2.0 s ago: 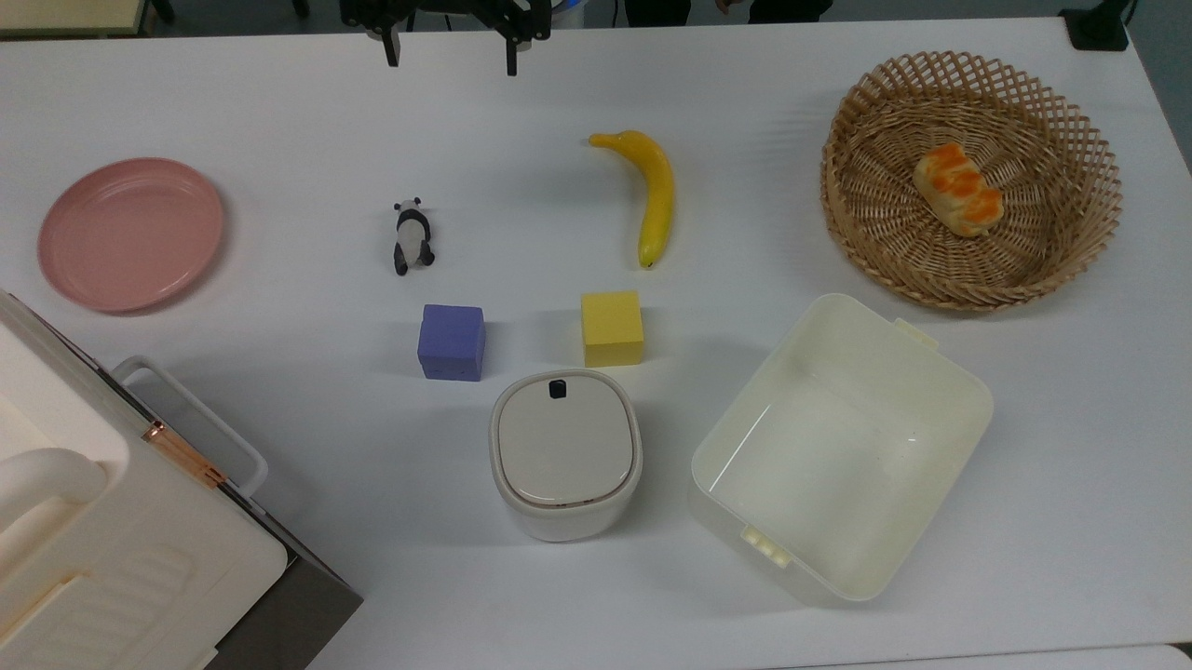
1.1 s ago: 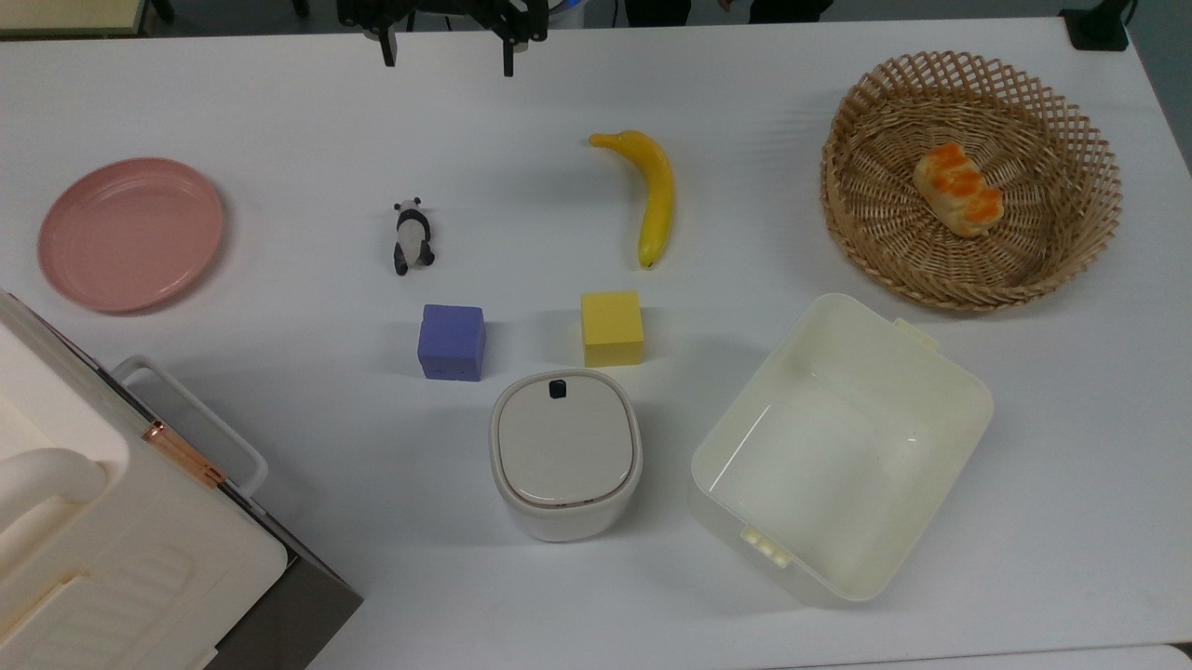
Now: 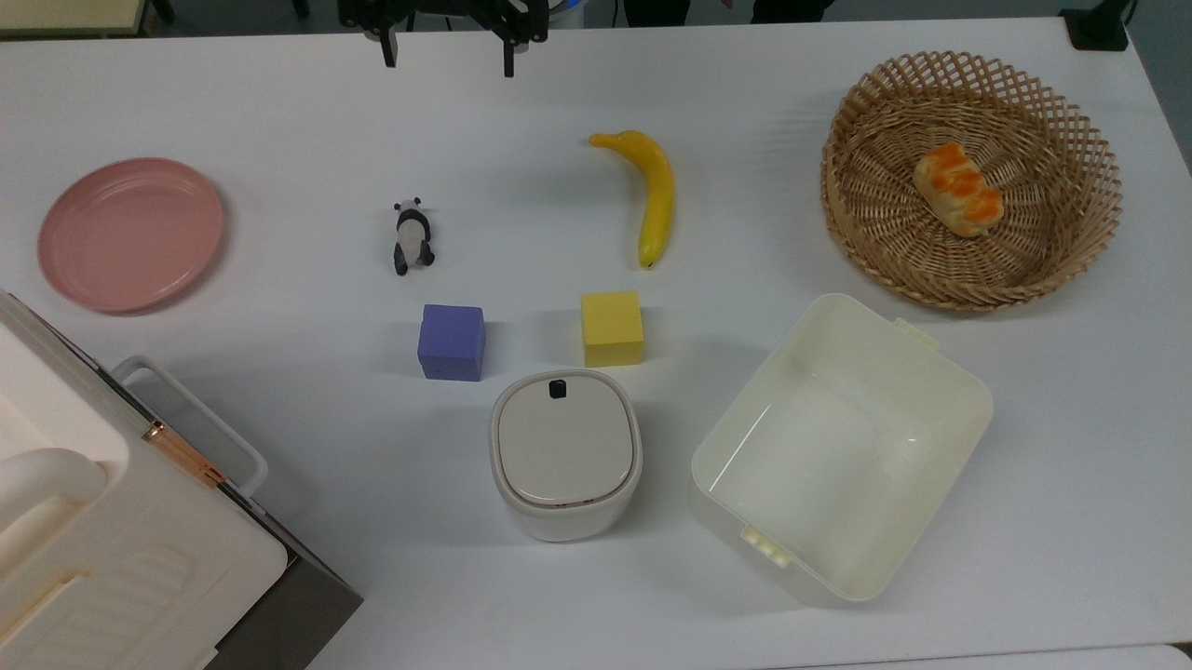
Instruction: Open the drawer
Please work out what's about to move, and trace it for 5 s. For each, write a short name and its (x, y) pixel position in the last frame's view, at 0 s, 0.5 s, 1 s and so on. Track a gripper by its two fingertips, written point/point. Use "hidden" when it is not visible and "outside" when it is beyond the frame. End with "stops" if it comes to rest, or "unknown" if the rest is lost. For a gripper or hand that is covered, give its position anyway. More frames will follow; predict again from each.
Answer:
gripper: (397, 60)/(504, 69) (399, 60)/(506, 69) (398, 61)/(505, 70) (399, 83)/(504, 92) (399, 122)/(504, 119) (388, 196)/(489, 184) (358, 245)/(459, 229) (336, 296)/(436, 279) (280, 341)/(376, 313) (190, 393)/(281, 362) (162, 409)/(244, 375)

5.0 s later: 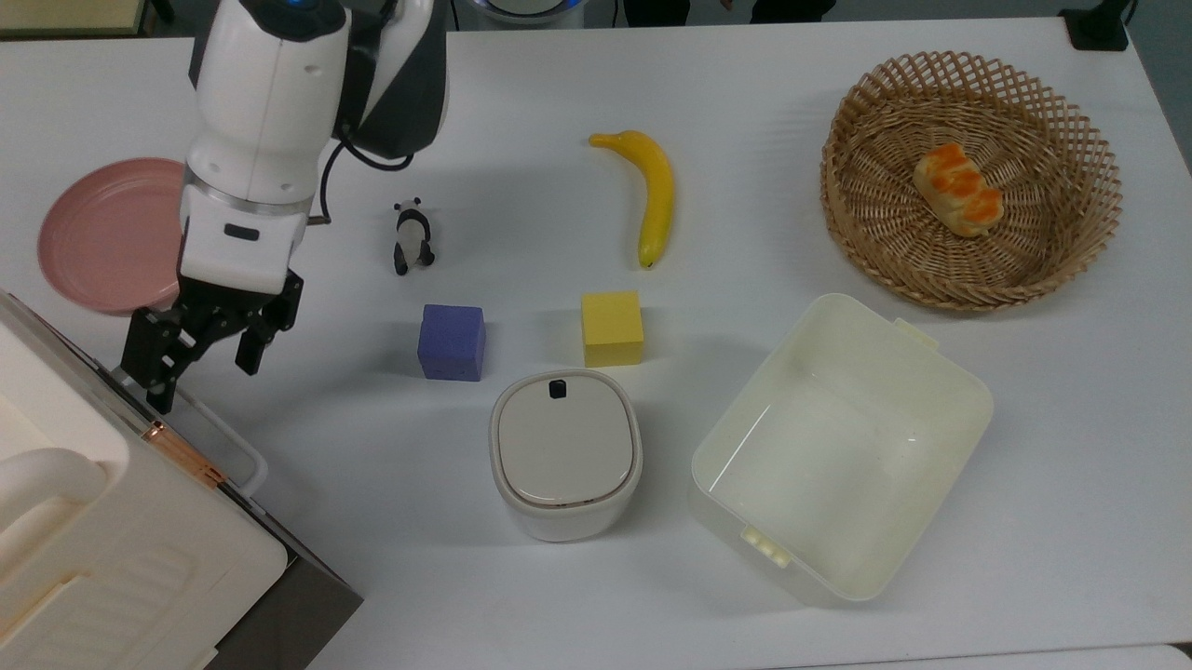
wooden drawer with white handle: (119, 495) (119, 495) (119, 495) (119, 495) (119, 495) (119, 495) (119, 495) (123, 491) (124, 490) (140, 474) (169, 444)
gripper: (162, 405)/(244, 371) (180, 430)/(247, 395) (176, 427)/(248, 396) (180, 424)/(248, 397) (203, 423)/(254, 401) (207, 423)/(254, 403) (202, 422)/(247, 404) (203, 423)/(224, 415) (205, 423)/(218, 417) (216, 410)/(229, 404) (253, 375)/(266, 370)

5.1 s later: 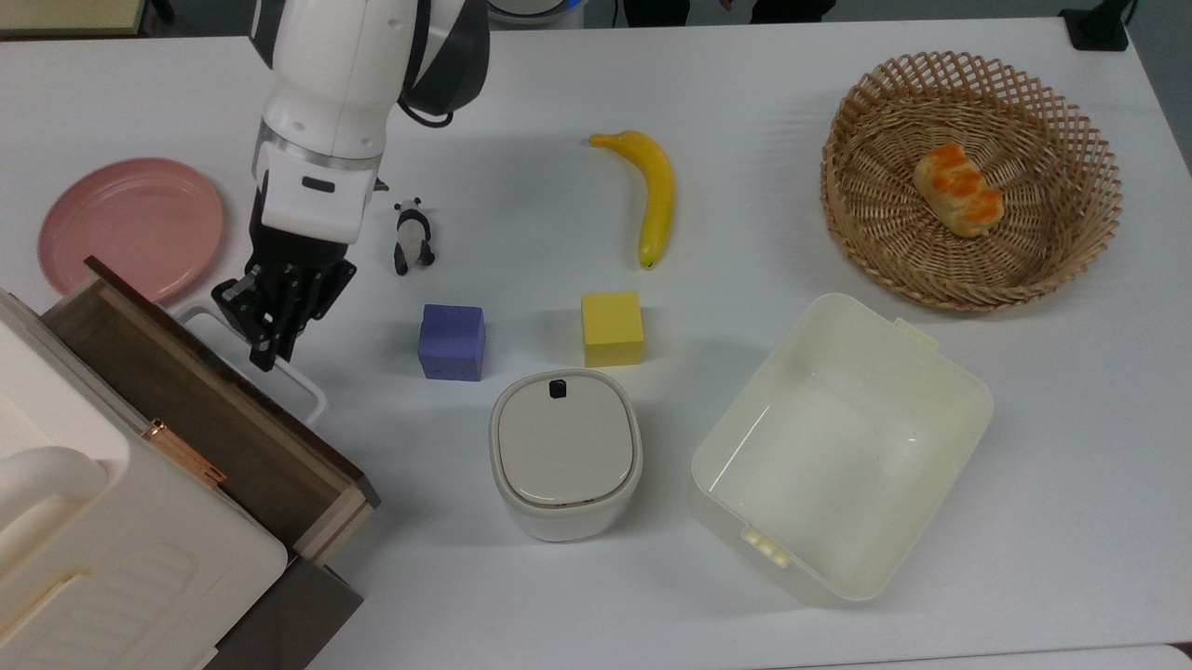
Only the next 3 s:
wooden drawer with white handle: (179, 434) (198, 414) (223, 392) (236, 380) stops
gripper: (263, 366)/(275, 361) (282, 348)/(294, 344) (308, 322)/(321, 317) (304, 299)/(350, 285) (365, 227)/(454, 200) (445, 158)/(546, 148) (440, 71)/(546, 74)

